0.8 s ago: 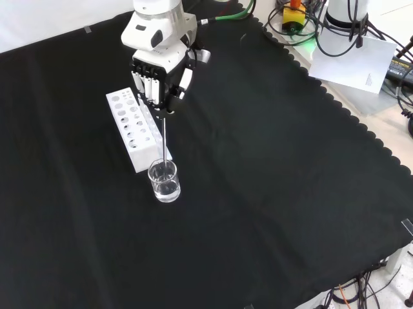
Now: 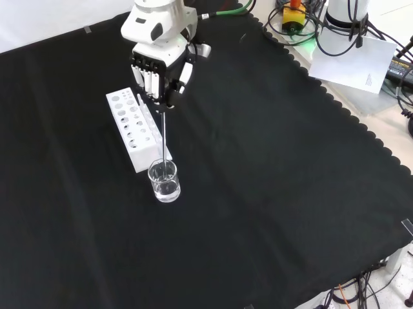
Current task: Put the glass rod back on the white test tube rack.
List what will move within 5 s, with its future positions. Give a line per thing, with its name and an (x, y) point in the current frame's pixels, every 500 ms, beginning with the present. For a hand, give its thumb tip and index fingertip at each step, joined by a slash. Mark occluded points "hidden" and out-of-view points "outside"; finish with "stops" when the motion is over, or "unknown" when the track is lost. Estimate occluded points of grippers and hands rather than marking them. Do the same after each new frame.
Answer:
glass rod: (164, 142) (163, 124) (149, 104) (138, 87) (133, 82) (133, 88) (131, 93) (134, 108) (133, 117) (132, 119) (132, 122)
five-fingered robot hand: (169, 106)/(161, 109) (169, 87)/(160, 91) (157, 65)/(147, 68) (146, 49)/(135, 51) (141, 47)/(130, 49) (140, 53)/(129, 56) (138, 60)/(127, 63) (140, 73)/(130, 77) (138, 82)/(128, 86) (136, 86)/(127, 89) (136, 88)/(127, 92)

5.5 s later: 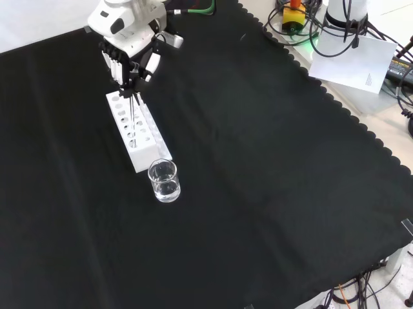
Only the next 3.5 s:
five-fingered robot hand: (136, 90)/(127, 95) (135, 91)/(126, 96) (134, 92)/(123, 97) (135, 94)/(125, 100) (136, 96)/(126, 102) (138, 97)/(113, 105) (139, 94)/(101, 103) (139, 87)/(95, 96)

